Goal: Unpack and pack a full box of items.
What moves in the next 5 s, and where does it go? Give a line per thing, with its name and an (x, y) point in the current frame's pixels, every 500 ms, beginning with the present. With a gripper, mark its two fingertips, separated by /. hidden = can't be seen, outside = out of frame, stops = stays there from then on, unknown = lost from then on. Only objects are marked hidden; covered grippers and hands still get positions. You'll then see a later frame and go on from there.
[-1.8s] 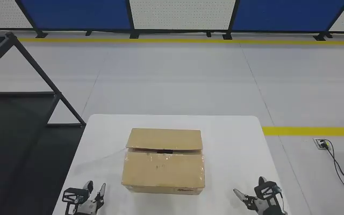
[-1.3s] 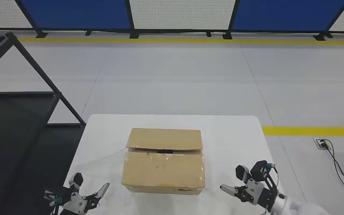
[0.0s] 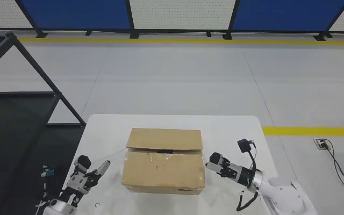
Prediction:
left gripper: (110, 161)/(84, 158) (110, 159)/(87, 156) (120, 162)/(96, 157) (124, 162)/(101, 157) (126, 161)/(102, 156) (127, 171)/(105, 162) (130, 183)/(107, 169) (132, 196)/(110, 176) (115, 181)/(95, 167) (102, 172)/(85, 163) (96, 172)/(80, 166)
right gripper: (206, 164)/(212, 156) (202, 171)/(205, 157) (200, 198)/(194, 191) (200, 213)/(195, 207) (200, 214)/(194, 212) (203, 212)/(195, 205) (207, 209)/(198, 195) (211, 206)/(200, 186) (208, 173)/(200, 171) (204, 145)/(198, 155) (199, 124)/(195, 136)

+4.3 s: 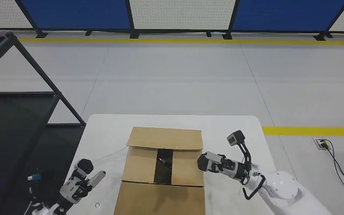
left gripper: (105, 172)/(87, 161) (98, 172)/(82, 164) (92, 172)/(78, 168) (90, 174)/(76, 170) (88, 174)/(74, 172) (88, 174)/(74, 172) (102, 167)/(88, 163) (120, 159)/(107, 153) (127, 158)/(113, 152) (132, 157)/(119, 152) (138, 156)/(125, 152)
right gripper: (206, 154)/(199, 162) (201, 132)/(196, 144) (196, 111)/(193, 125) (197, 101)/(196, 116) (190, 102)/(193, 119) (184, 106)/(190, 122) (197, 110)/(195, 122) (215, 115)/(202, 122) (218, 119)/(205, 124) (221, 122)/(208, 127) (224, 126)/(210, 130)

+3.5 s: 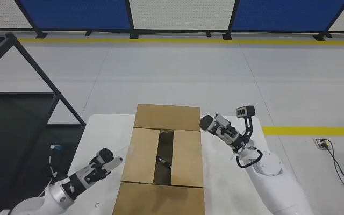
left gripper: (121, 159)/(108, 152) (127, 158)/(114, 152) (132, 157)/(119, 152) (138, 156)/(125, 152) (143, 155)/(131, 152) (149, 154)/(137, 151) (154, 153)/(142, 151) (160, 152)/(148, 151) (167, 153)/(154, 153) (179, 158)/(164, 158) (192, 155)/(176, 155)
right gripper: (216, 115)/(203, 121) (219, 119)/(205, 125) (221, 123)/(208, 128) (224, 126)/(211, 131) (226, 130)/(213, 134) (229, 134)/(216, 137) (231, 138)/(218, 140) (234, 141)/(221, 143) (236, 146)/(223, 147) (236, 153)/(222, 153) (242, 160)/(226, 158)

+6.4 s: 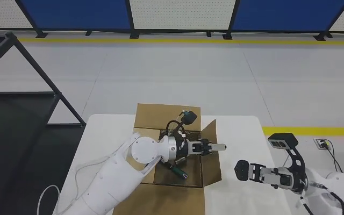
cardboard box: (163, 160) (163, 160) (163, 160) (163, 160) (163, 160) (163, 160) (163, 160) (159, 158) (150, 155) (151, 156) (156, 158)
green-handled ratchet wrench: (169, 166) (169, 166) (169, 166) (169, 166) (169, 166) (169, 166) (169, 166) (165, 163) (157, 159) (158, 160) (161, 162)
metal socket: (180, 160) (180, 160) (180, 160) (180, 160) (180, 160) (180, 160) (180, 160) hidden hidden hidden (164, 146)
left gripper: (226, 147)/(210, 146) (231, 148)/(216, 147) (223, 148)/(207, 146) (192, 144)/(177, 141) (162, 141)/(147, 137) (124, 141)/(115, 139) (89, 150)/(90, 150) (63, 157)/(72, 161) (42, 149)/(55, 159) (53, 149)/(64, 159) (60, 148)/(68, 158)
right gripper: (261, 172)/(236, 169) (246, 178)/(231, 174) (234, 181)/(226, 176) (226, 179)/(222, 175) (218, 177)/(218, 174) (195, 173)/(197, 168) (168, 166)/(174, 160) (155, 159)/(167, 157) (148, 156)/(162, 156) (158, 154)/(171, 155) (165, 152)/(178, 153)

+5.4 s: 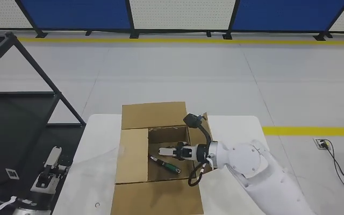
left gripper: (58, 147)/(66, 158) (56, 147)/(64, 159) (62, 154)/(69, 165) (62, 156)/(70, 167) (64, 157)/(70, 169) (77, 162)/(75, 172) (93, 167)/(79, 175) (97, 169)/(77, 177) (91, 170)/(70, 183) (96, 171)/(74, 186) (106, 173)/(82, 187)
right gripper: (159, 151)/(173, 150) (154, 154)/(170, 150) (136, 155)/(153, 154) (129, 156)/(147, 156) (117, 151)/(135, 150) (106, 152)/(124, 150) (95, 155)/(113, 151) (90, 155)/(109, 149) (104, 146)/(121, 138) (123, 140)/(138, 131) (142, 126)/(157, 121)

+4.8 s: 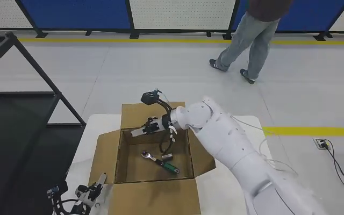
left gripper: (105, 174)/(82, 187) (106, 173)/(82, 186) (105, 168)/(80, 182) (93, 165)/(69, 181) (80, 161)/(59, 179) (68, 155)/(54, 173) (64, 153)/(53, 171) (66, 155)/(54, 173) (68, 156)/(55, 173) (70, 157)/(57, 174) (78, 154)/(63, 171)
right gripper: (131, 134)/(146, 126) (159, 115)/(172, 114) (156, 149)/(174, 140) (152, 155)/(166, 146) (150, 159)/(161, 152) (153, 161)/(163, 154) (155, 161)/(165, 156) (158, 163)/(166, 157) (162, 165)/(168, 158) (166, 167)/(170, 159) (165, 168)/(169, 161)

